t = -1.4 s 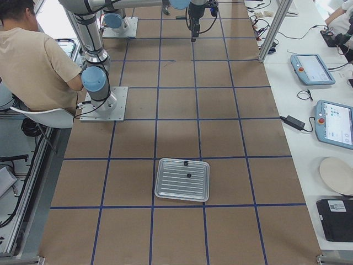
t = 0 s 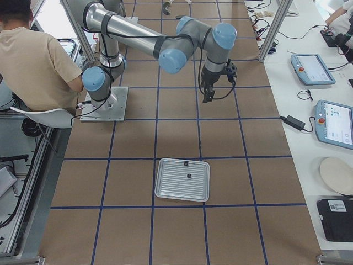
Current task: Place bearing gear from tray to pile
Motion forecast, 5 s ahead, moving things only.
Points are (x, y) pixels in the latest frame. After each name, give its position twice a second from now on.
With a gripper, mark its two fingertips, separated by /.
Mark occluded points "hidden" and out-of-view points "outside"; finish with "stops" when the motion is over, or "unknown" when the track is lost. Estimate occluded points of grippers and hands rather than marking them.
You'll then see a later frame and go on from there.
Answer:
small black bearing gear: (189, 176) (189, 176) (189, 176) (189, 176) hidden hidden hidden hidden (205, 119) (200, 89) (193, 66)
robot's right gripper: (203, 89)/(205, 104) (203, 135)/(208, 152) (197, 163)/(203, 178) (188, 171)/(194, 185) (185, 170)/(190, 183) (185, 170)/(188, 182) (187, 175)/(188, 179) (189, 172)/(190, 176) (201, 134)/(202, 137) (200, 86)/(201, 88) (189, 56)/(189, 58)

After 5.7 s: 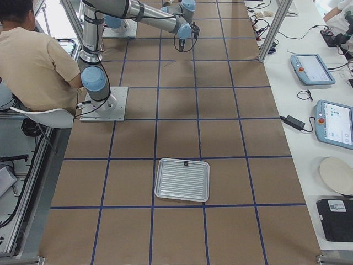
small black bearing gear: (181, 51) (181, 55) hidden hidden hidden (181, 56) (183, 53) (184, 50) (186, 44) (187, 28) (188, 12)
robot's left gripper: outside/(180, 2) outside/(180, 3) (179, 8)/(180, 14) (182, 28)/(180, 35) (183, 42)/(180, 49) (183, 48)/(180, 55) (181, 53)/(179, 58) (182, 54)/(181, 56) (188, 41)/(187, 42) (191, 22)/(190, 23) (189, 10)/(188, 12)
robot's right gripper: (180, 49)/(180, 51) (190, 45)/(191, 54) (200, 60)/(204, 70) (204, 89)/(212, 99) (197, 114)/(211, 122) (188, 138)/(204, 144) (184, 155)/(201, 157) (179, 162)/(196, 164) (178, 163)/(194, 165) (180, 164)/(191, 165) (183, 164)/(188, 165)

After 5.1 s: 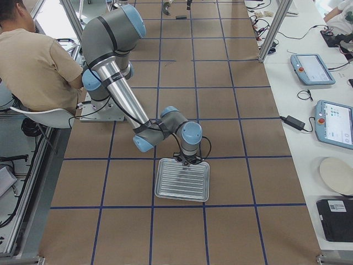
small black bearing gear: (189, 9) (183, 5) (180, 7) hidden hidden hidden hidden hidden hidden hidden hidden
small black bearing gear: (186, 163) (190, 146) (196, 108) (194, 75) (185, 54) (182, 54) (179, 54) stops
robot's left gripper: (188, 9)/(187, 10) (182, 5)/(182, 6) (179, 6)/(179, 7) (178, 10)/(177, 11) (178, 10)/(178, 12) (179, 6)/(178, 10) outside/(180, 3) (187, 4)/(187, 10) (187, 16)/(186, 22) (184, 30)/(183, 37) (180, 41)/(178, 49)
robot's right gripper: (184, 164)/(188, 165) (187, 145)/(191, 147) (194, 105)/(197, 108) (193, 69)/(195, 72) (184, 51)/(184, 54) (178, 51)/(178, 54) (183, 48)/(184, 56) (194, 41)/(196, 51) (201, 35)/(203, 46) (190, 34)/(192, 46) (183, 36)/(185, 47)

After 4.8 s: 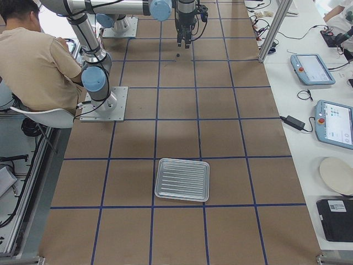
robot's left gripper: (181, 38)/(179, 46) (180, 45)/(177, 53) (179, 49)/(177, 56) (179, 51)/(176, 57) (180, 53)/(179, 55) (186, 38)/(185, 40) (186, 13)/(185, 15) (180, 4)/(179, 5) (178, 5)/(178, 6) stops

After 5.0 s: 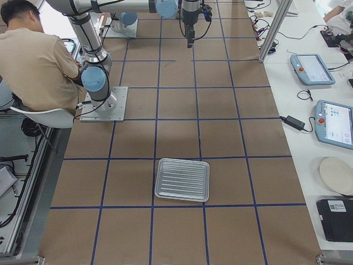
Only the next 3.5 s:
robot's left gripper: (179, 7)/(178, 8) (178, 7)/(178, 8) (178, 6)/(177, 9) (180, 1)/(178, 6) outside/(185, 3) outside outside/(179, 0) outside

